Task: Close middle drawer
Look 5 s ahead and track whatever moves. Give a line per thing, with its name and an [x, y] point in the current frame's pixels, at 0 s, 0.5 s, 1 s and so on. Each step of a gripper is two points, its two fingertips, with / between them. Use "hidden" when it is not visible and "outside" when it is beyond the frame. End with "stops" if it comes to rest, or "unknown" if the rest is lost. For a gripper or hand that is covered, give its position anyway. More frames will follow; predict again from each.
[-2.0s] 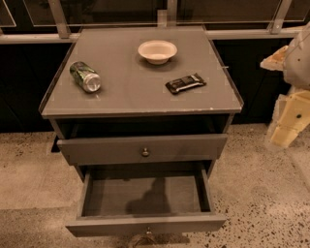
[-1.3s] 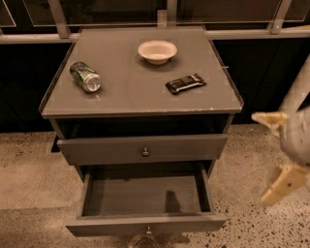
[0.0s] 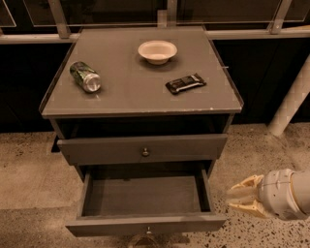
gray wooden drawer with metal knob: [146, 201] [146, 201] [146, 201] [146, 201] [146, 201] [146, 201] [146, 201] [146, 198] [146, 195] [146, 191] [146, 186]
robot gripper: [228, 192]/[228, 203] [228, 195]/[228, 200] [223, 201]/[224, 206] [218, 211]/[219, 217] [211, 225]/[211, 231] [204, 234]/[205, 239] [202, 228]/[203, 232] [202, 225]/[203, 229] [203, 221]/[203, 225] [203, 215]/[203, 218] [201, 206]/[201, 210]

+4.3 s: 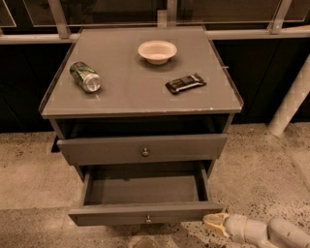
gray wooden drawer with metal knob: [146, 193] [146, 187] [146, 183] [146, 180] [146, 177] [146, 174] [146, 170] stops
robot gripper: [204, 217]/[204, 221] [202, 209]/[202, 213] [199, 203]/[199, 207] [195, 199]/[195, 202] [191, 195]/[191, 198] [191, 189]/[190, 193] [190, 183]/[189, 186] [189, 180]/[188, 183] [189, 179]/[188, 182] [191, 182]/[191, 185] [198, 196]/[197, 200]

